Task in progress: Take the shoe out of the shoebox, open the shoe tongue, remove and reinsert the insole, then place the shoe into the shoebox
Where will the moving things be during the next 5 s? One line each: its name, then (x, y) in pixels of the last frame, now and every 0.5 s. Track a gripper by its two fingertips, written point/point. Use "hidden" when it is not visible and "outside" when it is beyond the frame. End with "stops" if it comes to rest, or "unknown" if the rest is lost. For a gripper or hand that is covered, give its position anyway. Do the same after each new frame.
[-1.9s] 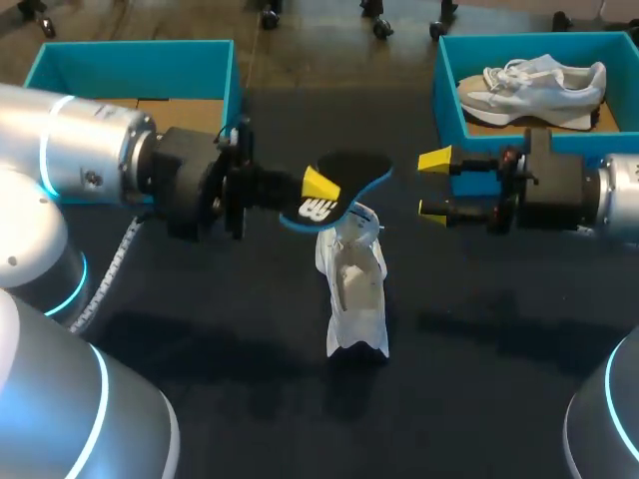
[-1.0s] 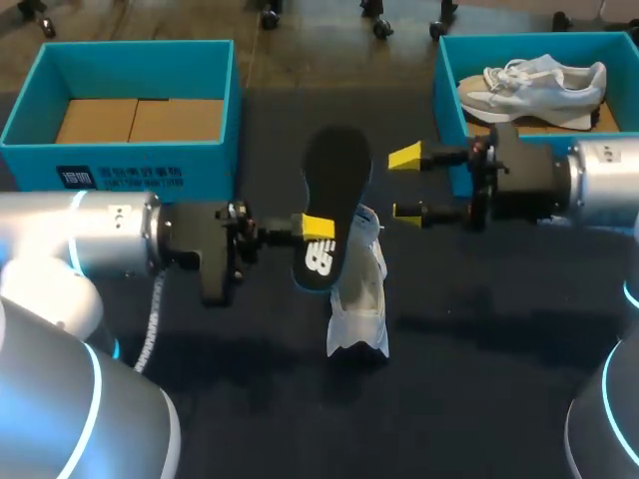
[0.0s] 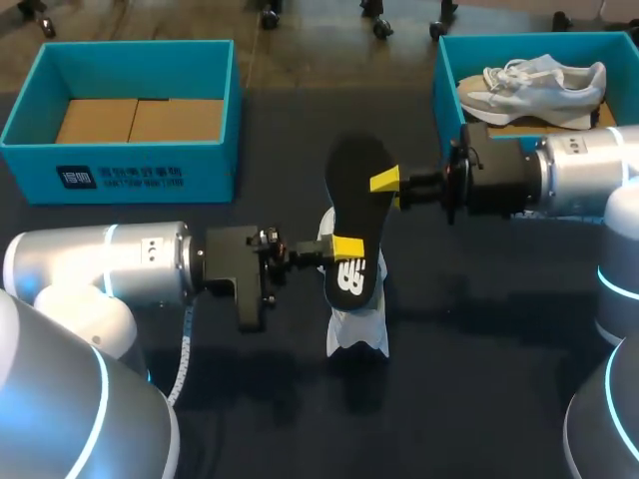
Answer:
black insole: (357, 220) (362, 220) (364, 231) (363, 242) (357, 243) (351, 244) (347, 248) (343, 252) (341, 255) stops
robot's left gripper: (363, 250)/(363, 251) (361, 240)/(359, 252) (331, 212)/(316, 243) (333, 197)/(298, 231) (332, 195)/(288, 230) (338, 194)/(288, 224) (348, 165)/(290, 195) (364, 159)/(301, 180) (369, 160)/(302, 177) (358, 174)/(291, 185) (370, 175)/(303, 183)
robot's right gripper: (370, 187)/(371, 194) (376, 192)/(376, 194) (381, 208)/(381, 210) (378, 216)/(378, 218) (369, 217)/(369, 219) (363, 217)/(363, 218) (359, 221)/(359, 223) (354, 226)/(354, 227) (352, 225)/(352, 227) stops

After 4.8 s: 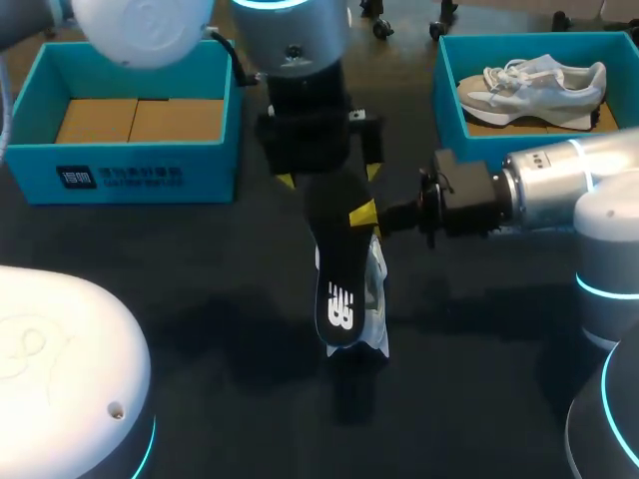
black insole: (338, 256) (338, 254) (341, 246) (349, 241) (354, 238) (355, 236) (350, 232) (344, 234) (338, 238) (335, 241) (332, 242)
robot's left gripper: (364, 173)/(297, 182) (371, 173)/(305, 182) (380, 150)/(314, 169) (351, 141)/(290, 169) (311, 175)/(259, 207) (300, 174)/(262, 213) (312, 171)/(288, 218) (311, 176)/(309, 225) (318, 184)/(324, 227) (325, 196)/(328, 213) (332, 205)/(333, 212)
robot's right gripper: (350, 224)/(351, 225) (349, 222)/(349, 224) (351, 217)/(351, 218) (359, 210)/(359, 212) (366, 207)/(366, 209) (369, 206)/(369, 207) (359, 198)/(359, 200) (353, 203)/(353, 204) (350, 205)/(350, 207) (344, 209)/(344, 211) (342, 211)/(343, 212)

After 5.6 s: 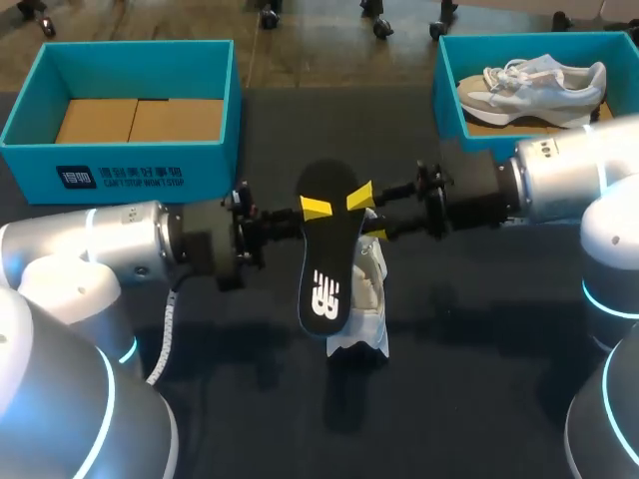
black insole: (329, 244) (321, 263) (312, 271) (312, 272) (305, 271) (291, 270) (289, 271) (300, 272) (307, 270) (310, 271) (315, 276)
robot's left gripper: (331, 211)/(331, 215) (325, 228)/(325, 232) (317, 237)/(317, 241) (316, 238)/(316, 242) (315, 245)/(315, 249) (297, 240)/(297, 244) (299, 250)/(298, 254) (311, 251)/(310, 255) (318, 248)/(318, 252) (318, 252)/(318, 256) (323, 257)/(323, 261)
robot's right gripper: (348, 208)/(356, 227) (363, 212)/(389, 236) (377, 219)/(399, 238) (377, 219)/(399, 238) (377, 232)/(400, 236) (368, 241)/(397, 233) (374, 266)/(398, 238) (373, 269)/(399, 236) (396, 314)/(403, 264) (405, 304)/(399, 254) (412, 312)/(407, 259)

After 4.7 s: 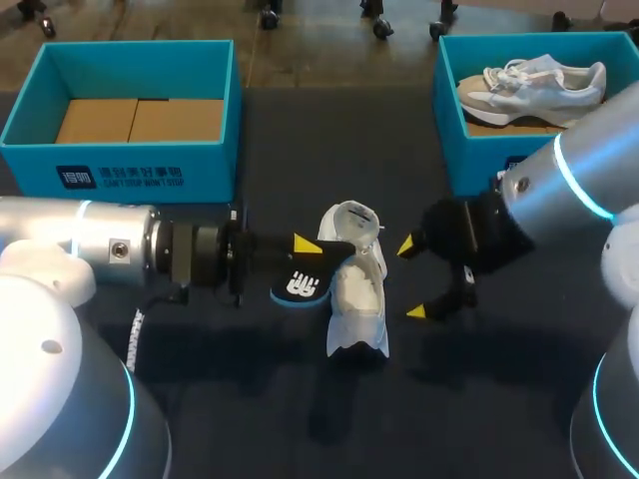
black insole: (312, 271) (316, 279) (324, 283) (331, 289) (339, 292) (344, 296) (352, 298) (363, 301) (366, 308) (362, 314) (350, 315)
robot's left gripper: (320, 253)/(320, 257) (324, 261)/(324, 265) (330, 267)/(330, 271) (336, 273)/(336, 277) (344, 278)/(344, 282) (347, 280)/(347, 284) (360, 284)/(359, 288) (365, 292)/(365, 296) (369, 298)/(368, 301) (366, 298)/(366, 302) (355, 299)/(355, 302)

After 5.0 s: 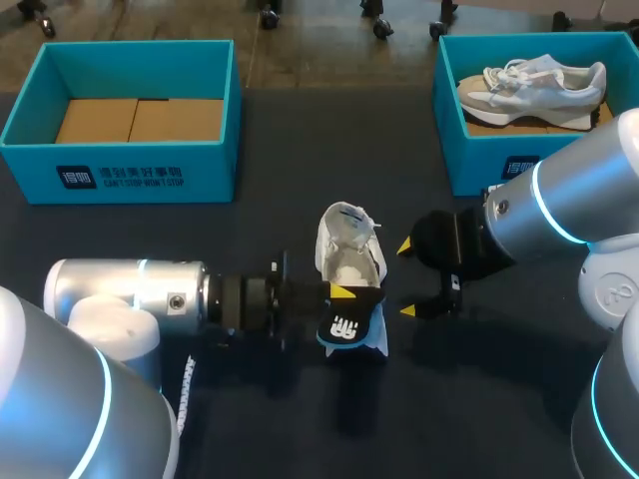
black insole: (350, 315) (348, 312) (350, 304) (352, 295) (354, 292) (357, 290) (359, 290) (358, 292) (352, 287) (352, 282) (354, 282)
robot's left gripper: (355, 299)/(355, 302) (352, 294)/(352, 297) (351, 291)/(351, 295) (350, 286)/(350, 290) (350, 282)/(350, 285) (352, 270)/(351, 290) (356, 271)/(355, 291) (352, 290)/(352, 294) (346, 290)/(346, 293) (346, 284)/(345, 287) (351, 280)/(347, 295)

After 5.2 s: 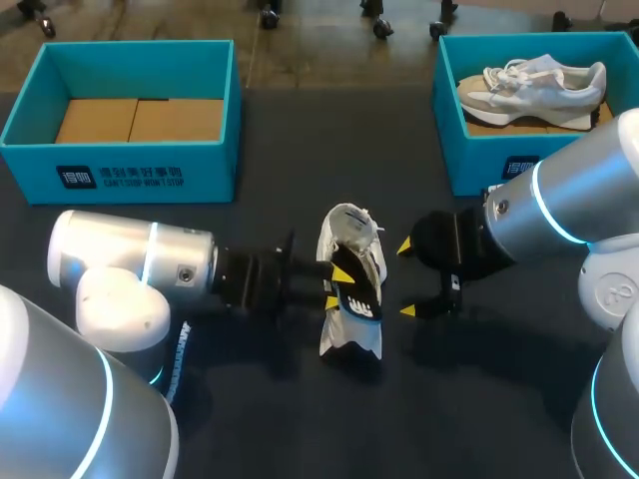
robot's left gripper: (352, 282)/(349, 297) (349, 297)/(348, 300) (346, 293)/(345, 295) (352, 277)/(347, 295) (353, 292)/(352, 295) (352, 291)/(351, 293) (357, 281)/(353, 294) (353, 291)/(352, 294) (350, 288)/(349, 290) (352, 276)/(347, 293) (351, 298)/(351, 300)

